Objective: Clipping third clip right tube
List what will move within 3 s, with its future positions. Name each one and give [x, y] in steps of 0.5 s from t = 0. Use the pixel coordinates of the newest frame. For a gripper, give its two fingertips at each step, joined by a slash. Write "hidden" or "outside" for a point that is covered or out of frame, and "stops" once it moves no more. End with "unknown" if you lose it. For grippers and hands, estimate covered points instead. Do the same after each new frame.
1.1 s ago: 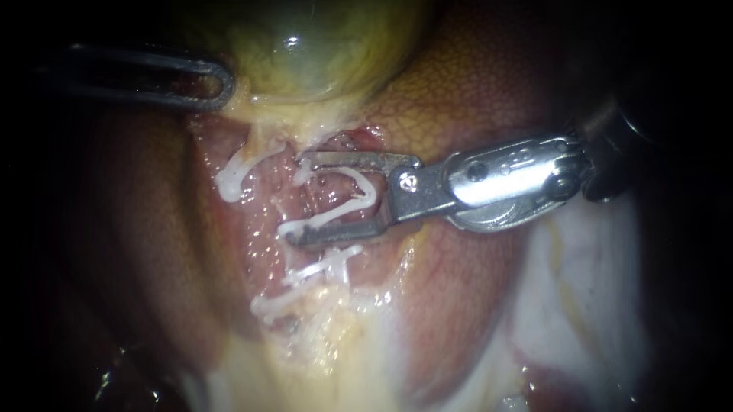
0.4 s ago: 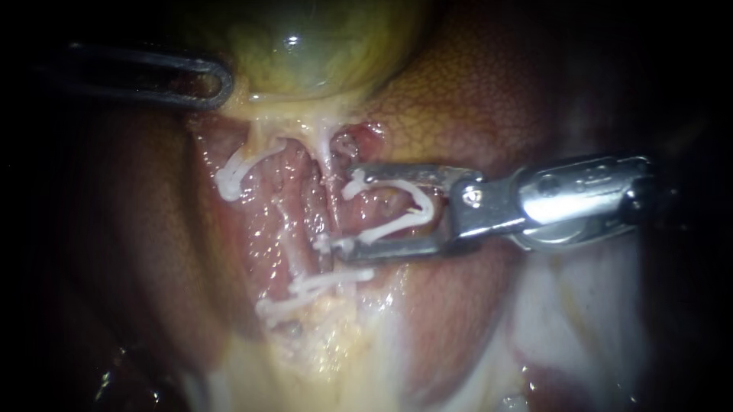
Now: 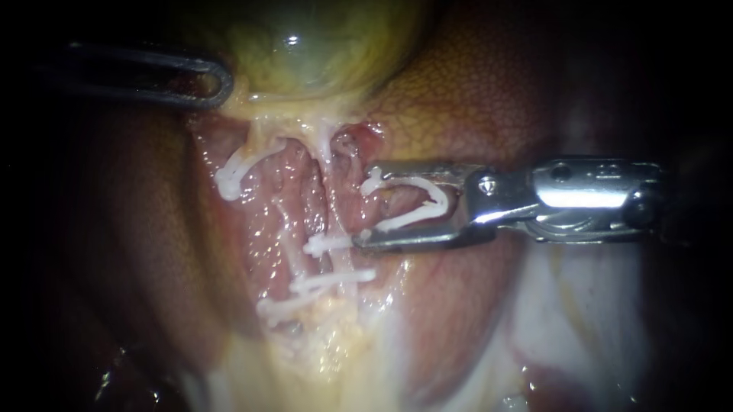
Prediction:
white surgical clip: [407, 204] [378, 193] [346, 200] [325, 197] [326, 173] [331, 150] [331, 143]
right gripper: [369, 171]/[354, 241] [338, 169]/[331, 228] [299, 179]/[302, 233] [275, 175]/[283, 232] [272, 154]/[279, 206] [275, 141]/[277, 173] [271, 141]/[273, 162]

